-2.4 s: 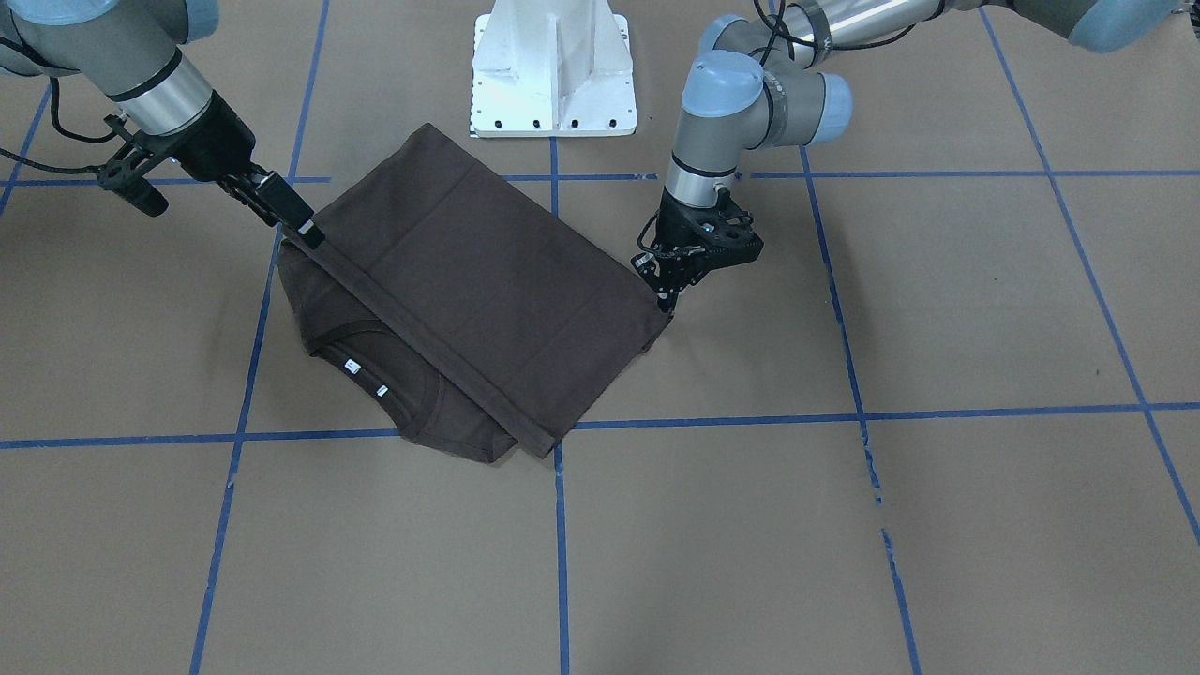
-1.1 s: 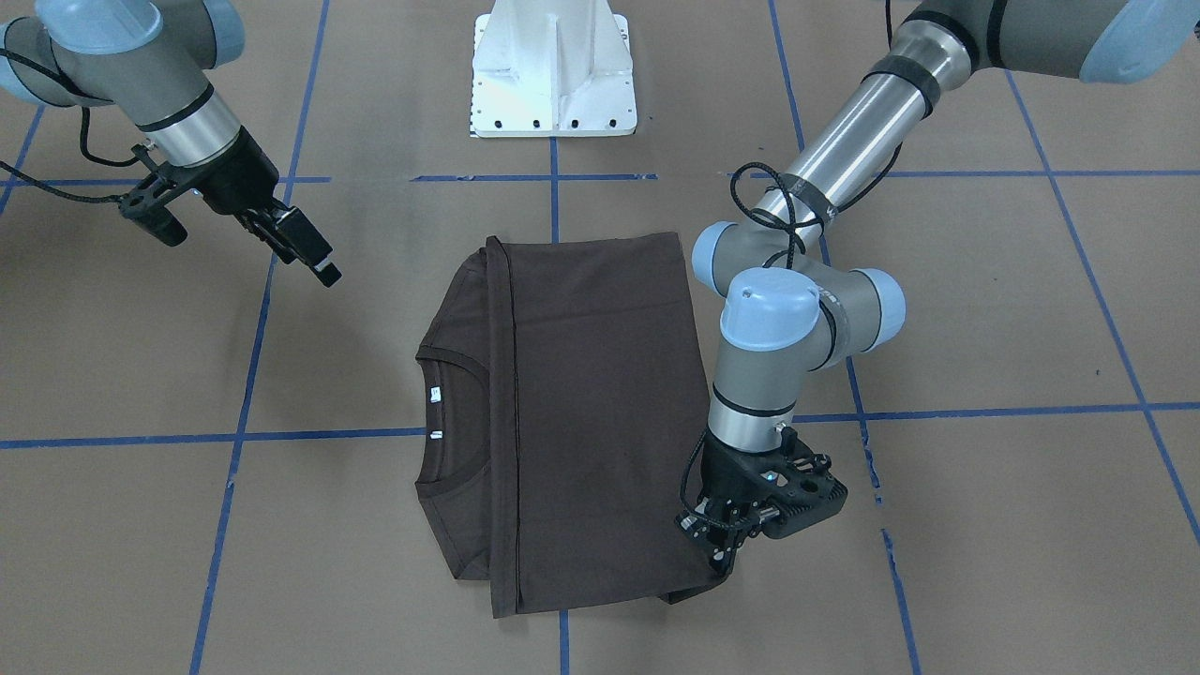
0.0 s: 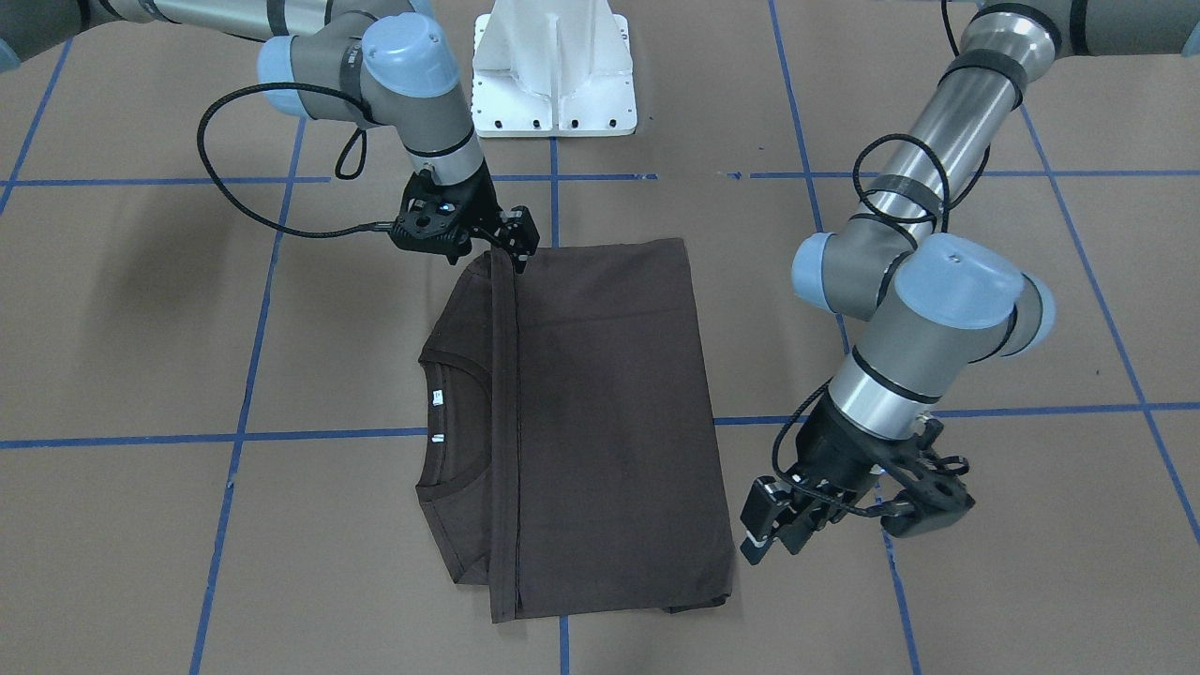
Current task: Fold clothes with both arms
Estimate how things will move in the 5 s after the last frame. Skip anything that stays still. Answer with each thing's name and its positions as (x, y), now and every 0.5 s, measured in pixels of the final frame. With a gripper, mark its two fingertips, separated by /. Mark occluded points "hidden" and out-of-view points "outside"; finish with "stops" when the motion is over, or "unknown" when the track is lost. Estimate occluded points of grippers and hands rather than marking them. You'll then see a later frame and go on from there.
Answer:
robot's left gripper: (785, 548)/(747, 556) (827, 536)/(791, 542) (830, 534)/(795, 540) (831, 531)/(796, 538) (824, 525)/(788, 530) (816, 513)/(779, 517) (831, 449)/(796, 447) (838, 400)/(804, 394) stops
robot's right gripper: (520, 271)/(459, 263) (545, 263)/(482, 263) (534, 268)/(473, 271) (510, 274)/(449, 275) (435, 271)/(372, 275) (422, 272)/(356, 278) (475, 289)/(413, 283) (499, 294)/(450, 275) (494, 284)/(461, 268) (490, 285)/(459, 269) (484, 286)/(466, 277)

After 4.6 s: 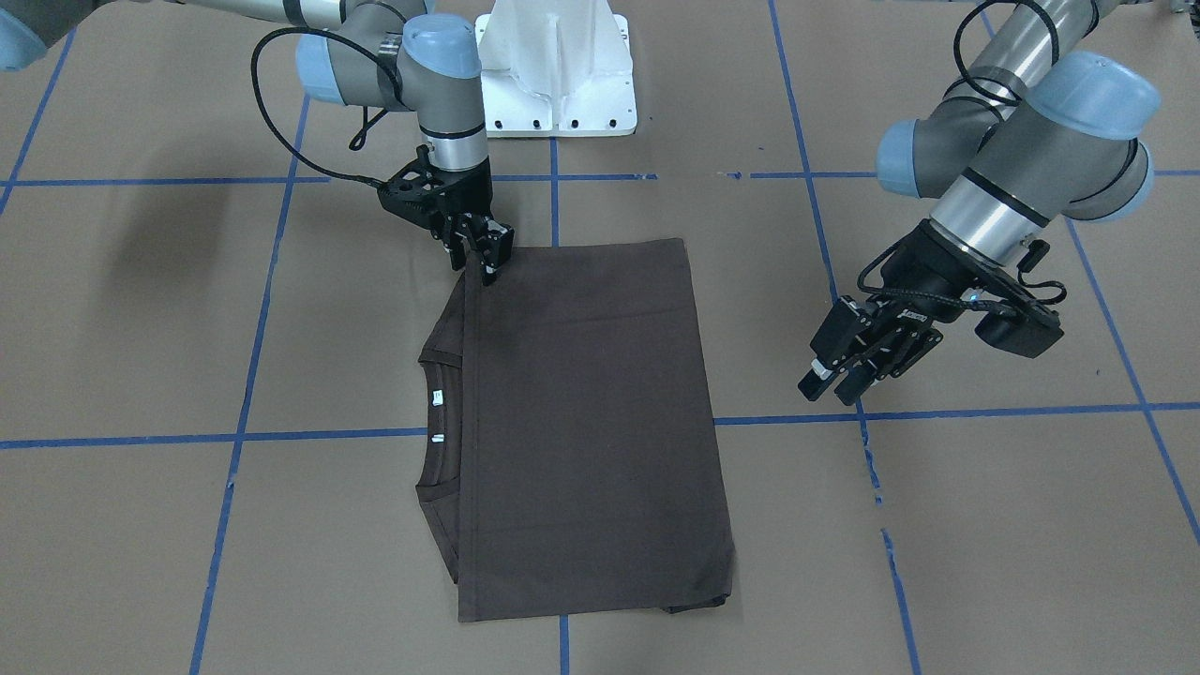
dark brown T-shirt: (576, 427) (576, 427) (574, 424) (572, 419) (570, 415) (570, 414) (570, 413) (570, 412) (569, 403) (564, 363) (558, 322)
robot's left gripper: (840, 400)/(806, 395) (841, 396)/(806, 390) (840, 395)/(806, 389) (842, 394)/(808, 388) (815, 371)/(783, 366) (727, 293)/(699, 294) (697, 255)/(670, 260) (690, 249)/(670, 254) (672, 249)/(672, 249) (653, 200)/(652, 201) (632, 142)/(631, 142)
robot's right gripper: (490, 285)/(459, 270) (484, 287)/(466, 277) (483, 286)/(467, 278) (480, 280)/(478, 279) (481, 258)/(479, 257) (483, 252)/(481, 251) (483, 252)/(481, 251) (483, 252)/(481, 251) (482, 252)/(480, 251) (486, 225)/(483, 224) (461, 177)/(459, 176)

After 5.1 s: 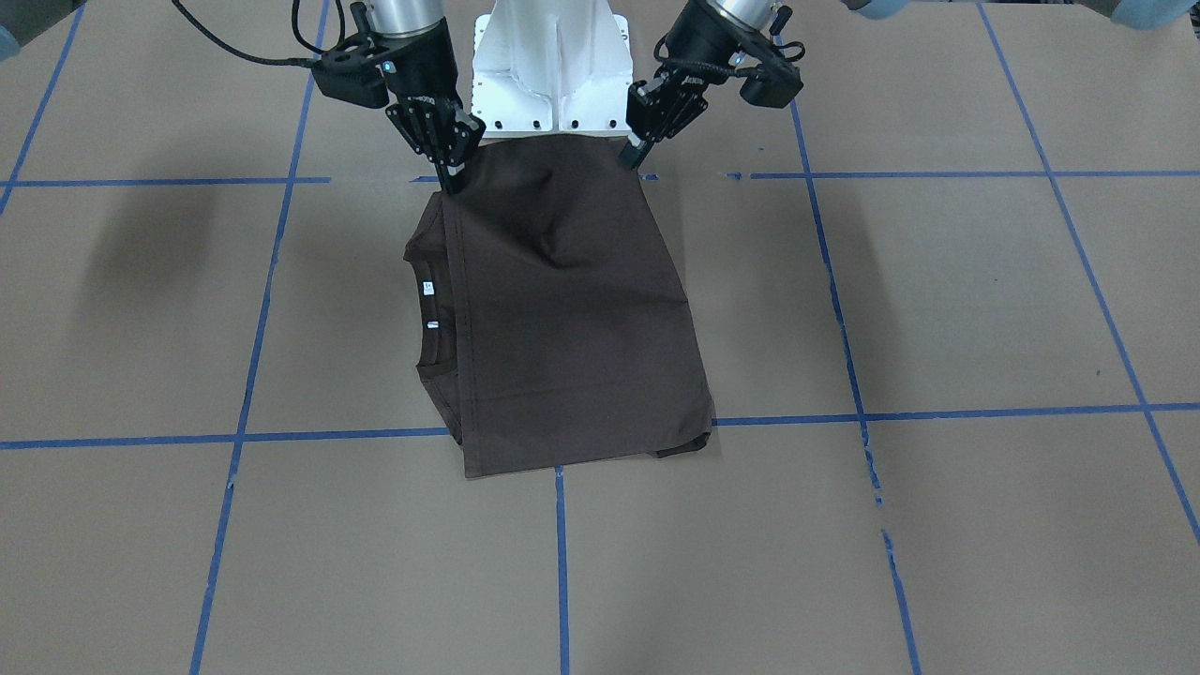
dark brown T-shirt: (557, 311) (560, 343) (563, 375) (566, 407) (565, 411) (563, 414) (561, 416) (560, 416) stops
robot's left gripper: (626, 172)/(626, 172) (646, 281)/(645, 281) (674, 330)/(673, 330) (733, 472)/(715, 477) (783, 499)/(747, 508) (755, 457)/(723, 460) (653, 381)/(652, 381) (633, 348)/(633, 348) (628, 338)/(627, 338) (642, 364)/(641, 364) (677, 464)/(677, 464)
robot's right gripper: (455, 196)/(453, 195) (479, 282)/(477, 281) (487, 349)/(484, 347) (492, 492)/(487, 489) (471, 567)/(420, 537) (506, 489)/(461, 468) (457, 484)/(425, 469) (437, 483)/(393, 463) (435, 482)/(381, 458) (433, 474)/(379, 450) (437, 467)/(385, 444)

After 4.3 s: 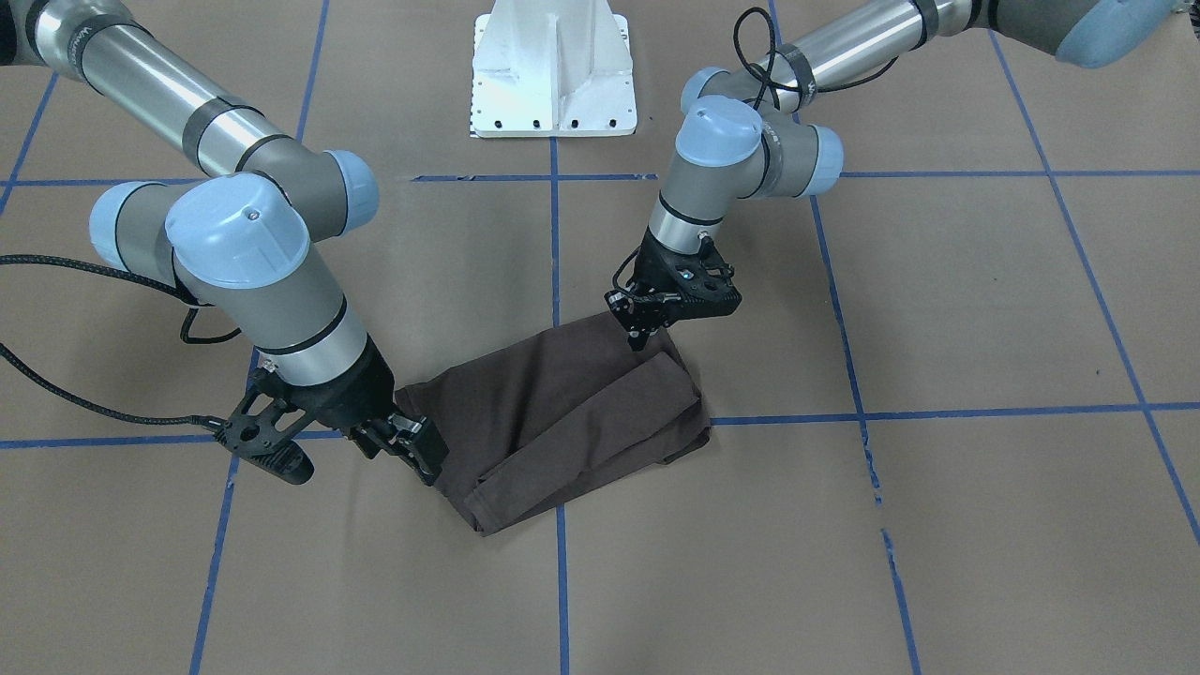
robot's left gripper: (634, 350)/(634, 350) (650, 407)/(650, 407) (767, 552)/(766, 553) (734, 527)/(733, 527) (681, 483)/(673, 485) (659, 468)/(632, 475) (671, 463)/(645, 472) (660, 444)/(637, 452) (659, 450)/(659, 450) (658, 450)/(656, 450) (685, 451)/(650, 465)
robot's right gripper: (432, 478)/(378, 454) (435, 469)/(382, 446) (442, 464)/(389, 442) (444, 463)/(390, 441) (434, 465)/(381, 442) (420, 466)/(368, 444) (408, 466)/(357, 444) (401, 466)/(350, 443) stops

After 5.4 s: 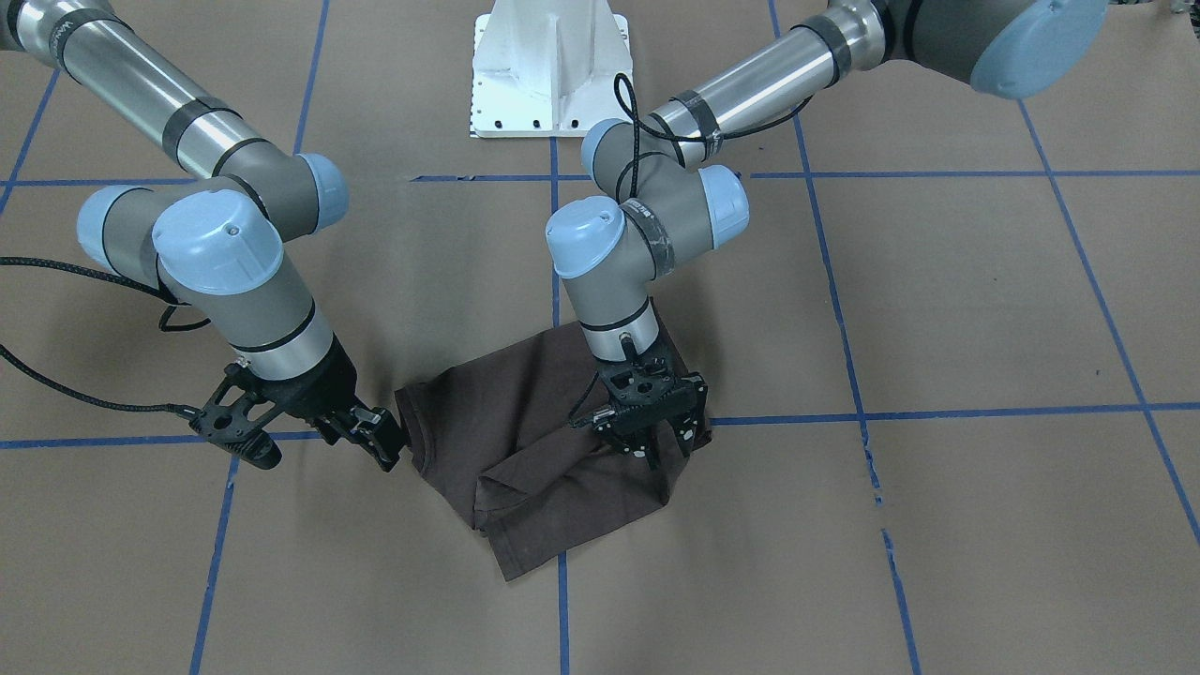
dark brown T-shirt: (561, 433) (561, 433) (561, 433) (567, 437) (596, 455) (611, 463) stops
robot's left gripper: (684, 455)/(654, 466) (676, 452)/(650, 461) (663, 458)/(662, 458) (683, 473)/(683, 474) (757, 511)/(756, 511) (781, 519)/(779, 519) (796, 513)/(785, 514) (751, 495)/(750, 495) (706, 525)/(705, 525) (680, 457)/(679, 457) (674, 402)/(674, 402)
robot's right gripper: (390, 465)/(339, 441) (384, 465)/(333, 440) (382, 465)/(332, 440) (383, 464)/(333, 440) (387, 463)/(336, 439) (392, 463)/(339, 439) (393, 458)/(340, 435) (382, 453)/(330, 430) (367, 443)/(316, 421) stops

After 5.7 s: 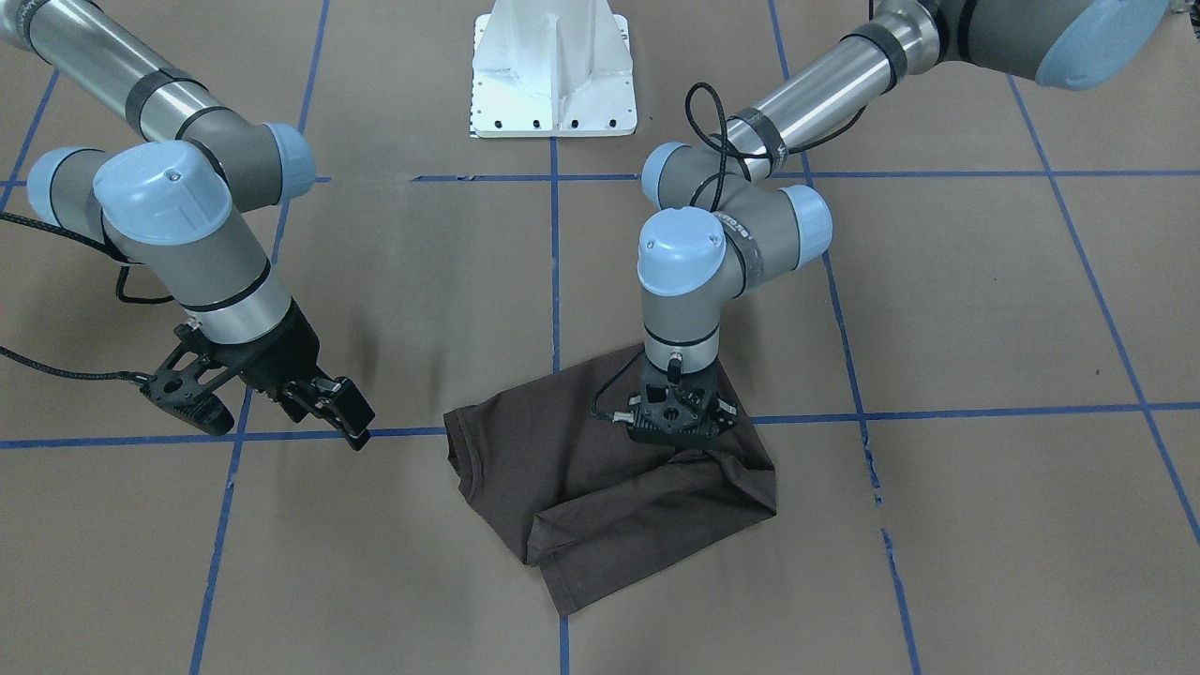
robot's left gripper: (684, 458)/(683, 458) (781, 588)/(780, 588) (828, 628)/(827, 628) (935, 570)/(929, 569) outside outside outside outside outside outside outside/(1192, 305)
robot's right gripper: (360, 444)/(305, 419) (358, 444)/(302, 418) (358, 441)/(302, 415) (256, 461)/(191, 436) outside outside outside outside outside outside outside

